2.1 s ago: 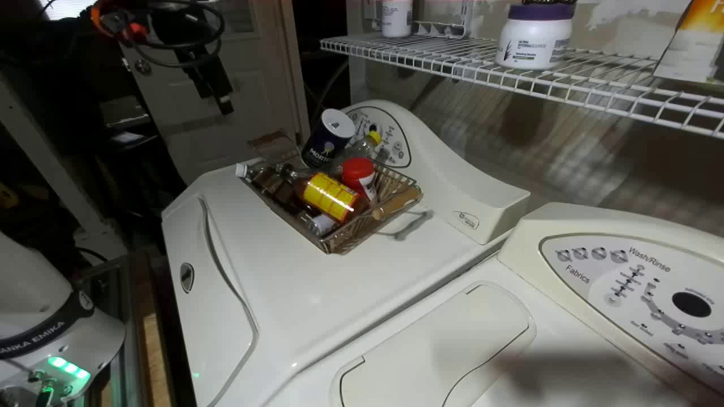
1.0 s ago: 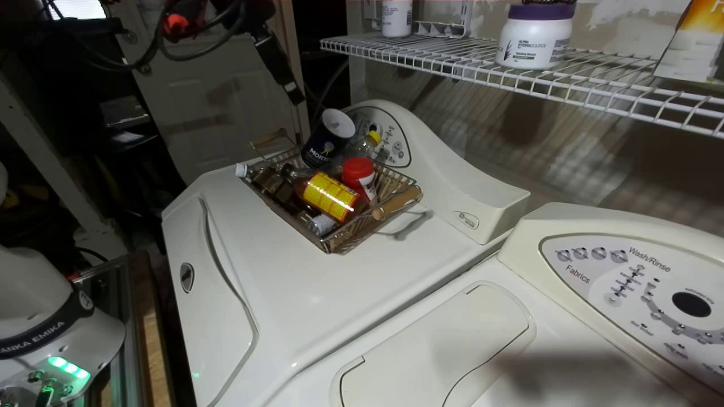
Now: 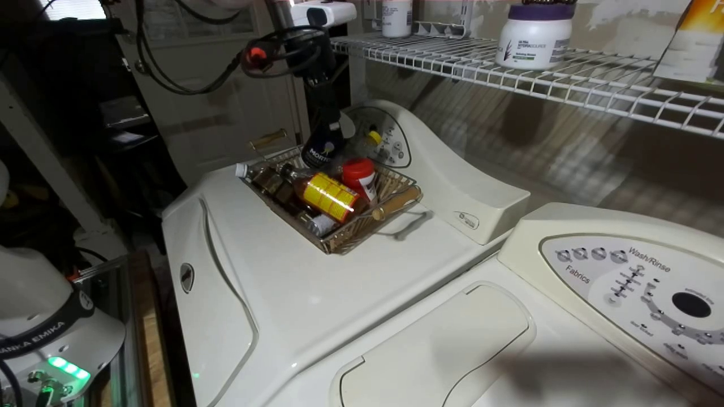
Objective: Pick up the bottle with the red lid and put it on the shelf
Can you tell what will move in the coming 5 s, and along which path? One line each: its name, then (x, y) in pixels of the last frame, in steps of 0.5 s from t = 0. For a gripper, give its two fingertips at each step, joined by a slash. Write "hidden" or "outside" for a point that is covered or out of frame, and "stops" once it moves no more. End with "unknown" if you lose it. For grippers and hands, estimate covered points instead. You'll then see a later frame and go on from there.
red bottle with red lid: (362, 188) (362, 188) (362, 188) (362, 188) (362, 188) (361, 182) (355, 160) (349, 121) (348, 91) (349, 78) (351, 48)
gripper: (338, 141)/(331, 130) (343, 157)/(337, 140) (355, 160)/(350, 142) (359, 172)/(354, 153) (358, 181)/(356, 165) (356, 180)/(355, 165) (350, 149)/(350, 135) (341, 106)/(342, 93) (339, 77)/(339, 64) (340, 75)/(340, 63) (343, 27)/(338, 17)

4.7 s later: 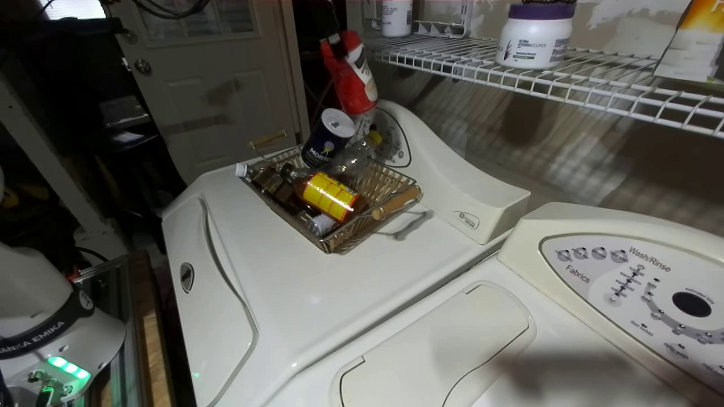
red bottle with red lid: (350, 72) (354, 29) (366, 14) (372, 12) (378, 10) (385, 9) (393, 8) (403, 7) stops
gripper: (342, 57)/(340, 46) (346, 3)/outside outside outside outside outside outside outside outside stops

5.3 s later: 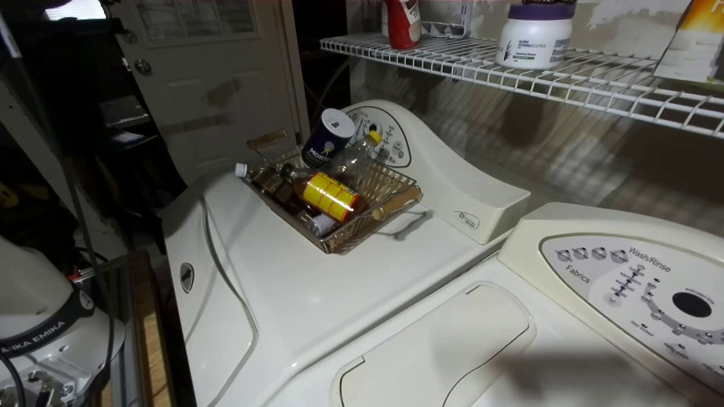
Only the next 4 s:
gripper: outside (384, 1)/outside outside outside outside outside outside outside outside

